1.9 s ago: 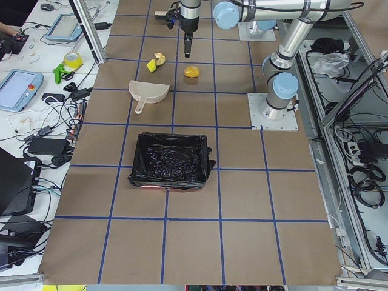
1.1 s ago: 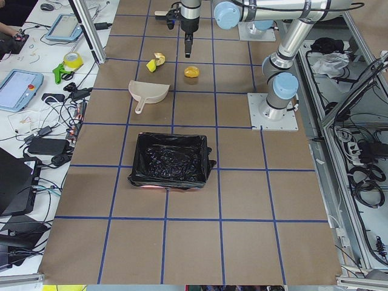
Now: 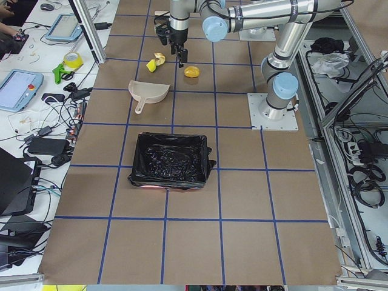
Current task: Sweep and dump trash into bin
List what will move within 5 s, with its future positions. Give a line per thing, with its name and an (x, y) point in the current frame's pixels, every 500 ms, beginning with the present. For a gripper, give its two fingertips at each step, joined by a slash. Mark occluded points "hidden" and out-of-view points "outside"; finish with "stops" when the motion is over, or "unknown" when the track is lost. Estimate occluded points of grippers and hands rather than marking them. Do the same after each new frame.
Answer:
beige hand brush with black bristles: (170, 14) (170, 13) (171, 13) (171, 12) (169, 11) (167, 9) (165, 16) (163, 32) (165, 41) (165, 48) (163, 52)
robot's left gripper: (180, 67)/(174, 55) (184, 72)/(171, 64) (172, 77)/(156, 71) (160, 86)/(144, 79) (152, 93)/(136, 87) (152, 99)/(136, 96) (152, 103)/(136, 101) (151, 106)/(137, 104) (146, 106)/(140, 105) (144, 109)/(138, 107) (144, 109)/(139, 108)
robot's right gripper: (186, 14)/(185, 7) (187, 17)/(186, 10) (187, 16)/(186, 10) (186, 15)/(186, 12) (185, 14)/(185, 12) (181, 9)/(182, 7) (178, 14)/(178, 12) (178, 33)/(179, 30) (180, 44)/(180, 41) (179, 48)/(180, 45) (179, 49)/(179, 46)

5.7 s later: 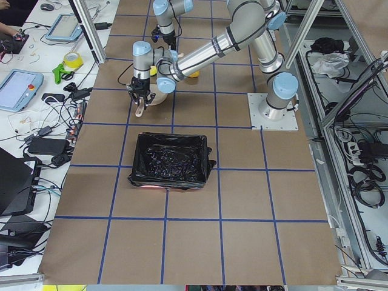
beige hand brush with black bristles: (161, 57) hidden hidden hidden hidden hidden (153, 74) (152, 75) (151, 74) (154, 76) (158, 77)
yellow sponge piece: (152, 70) (152, 72) (152, 73) (152, 73) (152, 74) (153, 77) (156, 85) (160, 89) stops
pale curved bread piece: hidden hidden (155, 69) (155, 69) (155, 69) (155, 73) (155, 80) (156, 84) (156, 84) (158, 85) (159, 85)
robot's right gripper: (175, 59)/(176, 56) (174, 62)/(174, 59) (174, 62)/(174, 59) (174, 62)/(174, 59) (174, 62)/(174, 59) (174, 64)/(175, 62) (171, 73)/(172, 71) (168, 78)/(170, 77) (166, 77)/(167, 76) (170, 72)/(171, 70) (176, 76)/(178, 74)

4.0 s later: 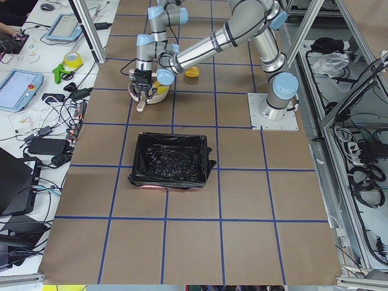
beige dustpan: (149, 93) (149, 93) (149, 92) (149, 92) (149, 92) (150, 91) (155, 91) (166, 91) (177, 91) stops
beige hand brush with black bristles: (151, 74) (155, 76) (158, 77) (162, 79) hidden hidden hidden hidden hidden (198, 64) (195, 67)
yellow sponge piece: (160, 90) (159, 90) (158, 91) (158, 91) (158, 90) (158, 90) (163, 89) (174, 89) (182, 90) stops
pale curved bread piece: (156, 84) (158, 85) (159, 85) (161, 85) (162, 86) (162, 86) (167, 87) (178, 87) (188, 87) stops
robot's left gripper: (146, 106)/(140, 105) (146, 105)/(140, 104) (145, 105)/(140, 104) (145, 105)/(140, 104) (146, 105)/(140, 104) (146, 104)/(140, 103) (155, 103)/(149, 103) (167, 102)/(161, 102) (178, 103)/(173, 102) (182, 103)/(176, 103) (182, 103)/(176, 103)
robot's right gripper: (166, 77)/(167, 76) (171, 72)/(172, 70) (176, 76)/(178, 74) (176, 81)/(177, 79) (173, 75)/(174, 73) (177, 61)/(178, 59) (194, 51)/(194, 48) (208, 53)/(208, 49) (217, 60)/(218, 57) (215, 67)/(216, 64) (211, 73)/(212, 70)

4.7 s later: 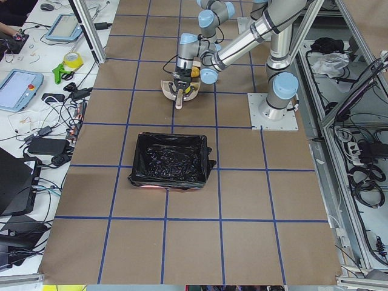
beige hand brush with black bristles: (198, 64) (193, 68) (188, 72) (185, 74) (183, 71) (181, 67) stops
robot's right gripper: (213, 70)/(214, 67) (210, 74)/(210, 72) (205, 78)/(206, 75) (204, 78)/(205, 75) (201, 75)/(202, 73) (200, 69)/(200, 66) (200, 64)/(200, 61) (202, 68)/(202, 65) (201, 74)/(202, 71) (202, 75)/(202, 73) (198, 72)/(199, 70)

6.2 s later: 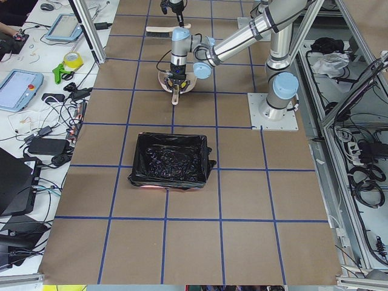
beige dustpan: (177, 83) (171, 69) (165, 55) (158, 46) (152, 43) (154, 52) (159, 65) (167, 85) (176, 105) (179, 124) (180, 144)
beige hand brush with black bristles: (166, 31) (166, 22) (165, 13) stops
pale curved bread piece: (184, 83) hidden hidden hidden (146, 47) (148, 56) (153, 69) (160, 88) (168, 107) (174, 127) (179, 146)
orange-brown bread roll: (174, 75) (168, 60) (161, 45) (154, 35) (146, 31) (148, 40) (153, 53) (161, 72) (170, 91) hidden hidden
robot's left gripper: (179, 98)/(173, 97) (174, 87)/(168, 87) (167, 74)/(161, 73) (160, 65)/(154, 65) (157, 68)/(151, 68) (158, 76)/(152, 76) (166, 97)/(159, 97) (174, 120)/(167, 120) (178, 138)/(171, 137) (179, 158)/(172, 156) (175, 178)/(168, 176)
robot's right gripper: (183, 33)/(183, 30) (179, 15)/(179, 12) (179, 9)/(179, 7) (180, 11)/(180, 9) (180, 12)/(180, 10) (180, 12)/(180, 10) (180, 12)/(180, 9) (178, 11)/(178, 3) (175, 3)/outside outside outside

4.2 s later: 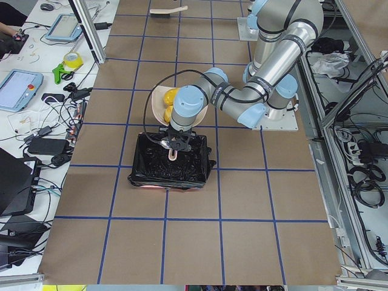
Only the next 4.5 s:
beige dustpan: (178, 111) (179, 130) (180, 150) (180, 166) (176, 168) (176, 171) (179, 173) (179, 173) (177, 172) (174, 171)
yellow sponge piece: hidden hidden hidden (182, 173) (172, 170) (170, 170) (170, 169) (172, 168) stops
pale curved bread piece: (170, 113) (175, 132) (181, 151) (183, 165) (173, 163) (174, 163) (177, 162) (178, 161) stops
orange-brown bread roll: (173, 97) hidden hidden hidden (172, 150) (171, 150) (180, 150) (178, 149) (177, 149) (181, 149)
robot's left gripper: (178, 144)/(171, 142) (179, 163)/(171, 161) (174, 184)/(166, 181) (168, 195)/(161, 191) (152, 188)/(146, 184) (150, 188)/(144, 183) (151, 189)/(146, 185) (152, 187)/(147, 183) (150, 182)/(145, 179) (145, 178)/(142, 175)

